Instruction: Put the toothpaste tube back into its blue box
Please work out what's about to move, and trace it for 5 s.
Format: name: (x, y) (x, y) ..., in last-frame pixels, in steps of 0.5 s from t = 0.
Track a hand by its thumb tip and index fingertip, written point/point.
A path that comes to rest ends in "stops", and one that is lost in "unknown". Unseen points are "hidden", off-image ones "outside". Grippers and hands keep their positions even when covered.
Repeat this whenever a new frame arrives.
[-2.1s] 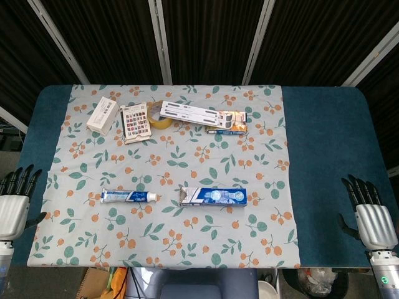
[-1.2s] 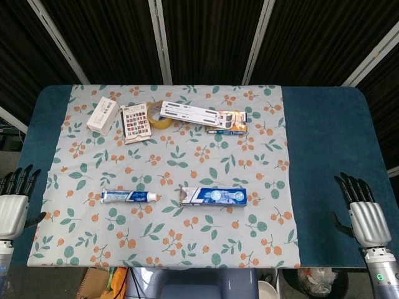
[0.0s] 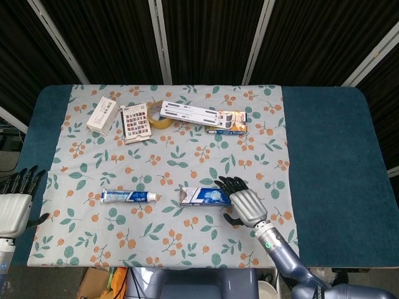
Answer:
blue and white toothpaste tube: (128, 196) (128, 196) (128, 196) (128, 196) (128, 196) (128, 196) (127, 196) (126, 170) (145, 159) (170, 164) (189, 168)
blue toothpaste box: (213, 197) (213, 197) (211, 196) (227, 193) (245, 190) (253, 188) (256, 188) (254, 192) (251, 196) stops
left robot hand: (49, 214)/(45, 171) (49, 215)/(47, 171) (51, 215)/(48, 171) (56, 214)/(53, 170) (81, 210)/(81, 174) (116, 205)/(120, 183) (120, 203)/(125, 188) (117, 177)/(128, 160) (134, 164)/(149, 146) (159, 168)/(175, 153) (181, 172)/(196, 157)
right robot hand: (224, 214)/(214, 181) (222, 208)/(214, 178) (217, 206)/(212, 184) (235, 204)/(232, 183) (252, 203)/(251, 181) (260, 202)/(260, 179) (263, 201)/(262, 178) (261, 204)/(260, 181) (258, 209)/(257, 186) stops

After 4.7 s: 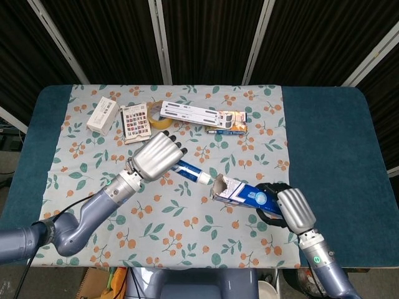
blue and white toothpaste tube: (179, 166) (196, 169) (208, 170) (228, 169) (247, 154) (261, 143) (279, 128) (300, 113) hidden hidden hidden
blue toothpaste box: (250, 196) (250, 196) (249, 196) (259, 188) (273, 175) (282, 166) (294, 156) (339, 143) (391, 143) (370, 135) (337, 158)
left robot hand: (168, 169)/(183, 155) (190, 173)/(204, 159) (208, 178)/(223, 166) (234, 179)/(251, 163) (254, 167)/(268, 144) (255, 154)/(266, 127) (195, 154)/(208, 129) (108, 176)/(126, 154) (68, 200)/(77, 175) (69, 204)/(77, 178) (69, 204)/(77, 178)
right robot hand: (257, 209)/(256, 186) (257, 209)/(256, 186) (256, 211)/(255, 188) (259, 200)/(262, 177) (273, 185)/(279, 163) (283, 176)/(289, 154) (297, 167)/(304, 145) (315, 154)/(326, 133) outside (392, 135)/(397, 121) (338, 156)/(357, 138)

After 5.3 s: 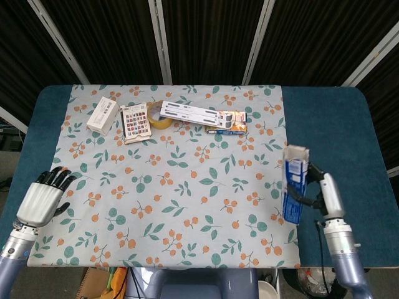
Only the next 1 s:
blue toothpaste box: (294, 185) (264, 214) (252, 208)
left robot hand: (69, 204)/(75, 178) (64, 202)/(70, 175) (61, 202)/(66, 171)
right robot hand: (287, 186)/(304, 164) (257, 214)/(263, 192) (247, 219)/(248, 187)

